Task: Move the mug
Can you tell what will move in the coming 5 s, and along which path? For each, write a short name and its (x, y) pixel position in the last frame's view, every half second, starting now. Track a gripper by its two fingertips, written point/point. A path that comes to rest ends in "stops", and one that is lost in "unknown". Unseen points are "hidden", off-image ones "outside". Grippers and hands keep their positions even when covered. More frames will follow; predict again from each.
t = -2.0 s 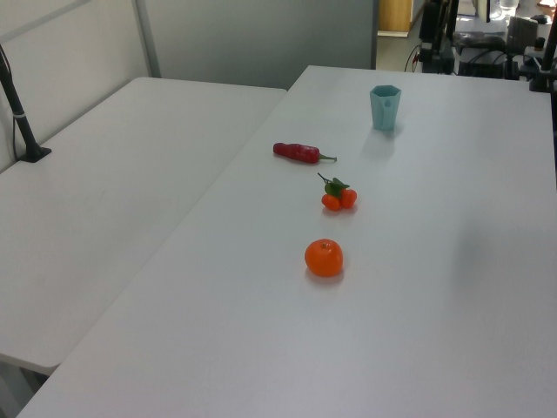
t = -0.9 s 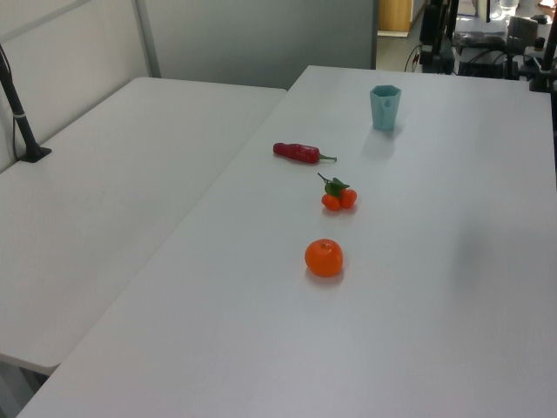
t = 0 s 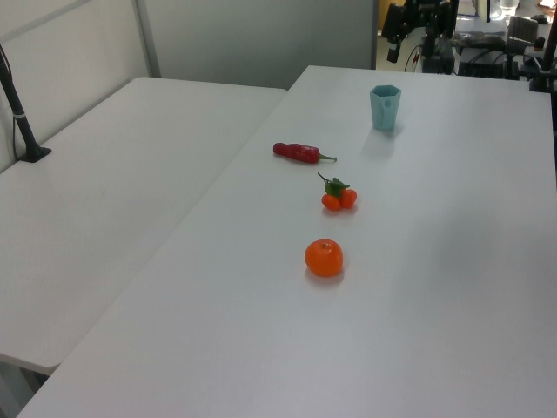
teal hexagonal mug: (385, 108) (385, 108) (385, 108) (385, 108) (385, 108) (385, 108) (385, 108) (385, 108) (384, 107) (381, 103) (376, 86)
gripper: (424, 58)/(392, 63) (409, 66)/(376, 69) (405, 80)/(376, 83) (403, 99)/(379, 103) (399, 107)/(378, 110) (397, 112)/(377, 114) (398, 115)/(381, 118) (401, 122)/(384, 126) (397, 121)/(383, 124) (393, 121)/(386, 123) (386, 103)/(379, 105)

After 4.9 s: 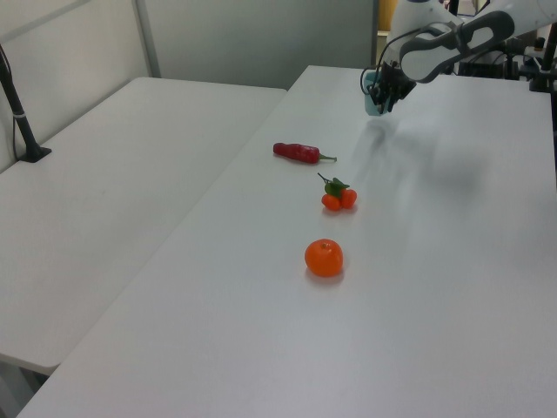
teal hexagonal mug: (378, 94) (372, 63) (382, 57) (412, 99) (421, 141) (424, 169) (425, 179) (428, 181) (433, 183) stops
gripper: (388, 110)/(381, 112) (386, 80)/(379, 82) (403, 68)/(397, 71) (442, 103)/(440, 107) (455, 143)/(455, 148) (451, 175)/(451, 180) (451, 185)/(451, 190) (453, 185)/(453, 197) (458, 174)/(457, 196) (447, 130)/(444, 149) (453, 74)/(445, 89)

